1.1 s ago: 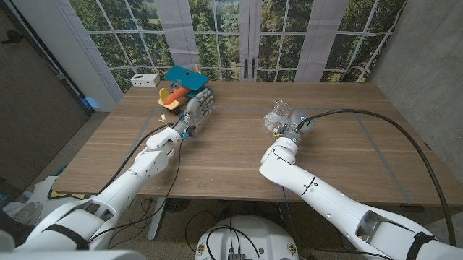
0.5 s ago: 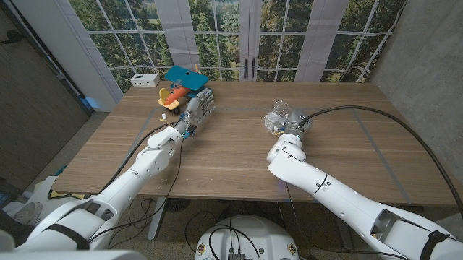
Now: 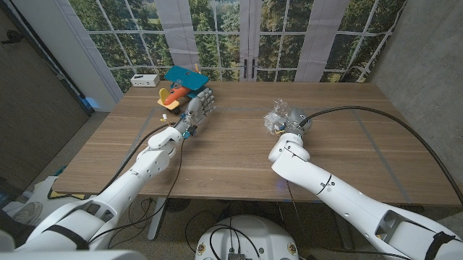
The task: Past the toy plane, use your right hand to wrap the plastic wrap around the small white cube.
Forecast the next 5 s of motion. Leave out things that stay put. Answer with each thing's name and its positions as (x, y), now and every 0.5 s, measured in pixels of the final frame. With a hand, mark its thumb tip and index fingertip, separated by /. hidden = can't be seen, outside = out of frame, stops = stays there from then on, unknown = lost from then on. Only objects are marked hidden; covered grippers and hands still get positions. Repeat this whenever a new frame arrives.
clear plastic wrap: (277, 118) (277, 117) (276, 116) (276, 116) (276, 116) (274, 117) (271, 118) (267, 118) (267, 121) stops
right robot hand: (279, 121)/(287, 113) (278, 118)/(285, 110) (276, 114)/(282, 108) (270, 112)/(276, 105) (266, 114)/(271, 108) (263, 117)/(266, 111) (260, 119)/(260, 111) (257, 119)/(262, 105) (251, 116)/(259, 100) (244, 113)/(255, 98) (241, 118)/(250, 104)

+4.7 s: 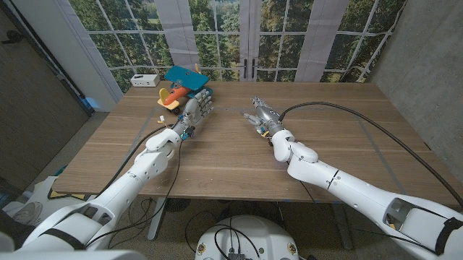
left robot hand: (195, 98)/(205, 90) (195, 98)/(205, 90) (195, 98)/(205, 89) (196, 98)/(206, 89) (196, 97)/(206, 89) (195, 98)/(205, 89) (194, 98)/(204, 89) (192, 98)/(202, 89) (190, 98)/(200, 89) (185, 99)/(196, 89) (182, 100)/(192, 89)
right robot hand: (242, 114)/(252, 100) (239, 120)/(249, 108) (241, 120)/(251, 109) (242, 119)/(254, 111) (244, 120)/(253, 111) (243, 117)/(251, 108) (242, 109)/(250, 101) (248, 96)/(255, 91) (261, 86)/(265, 83) (275, 80)/(277, 79) (289, 81)/(288, 77)

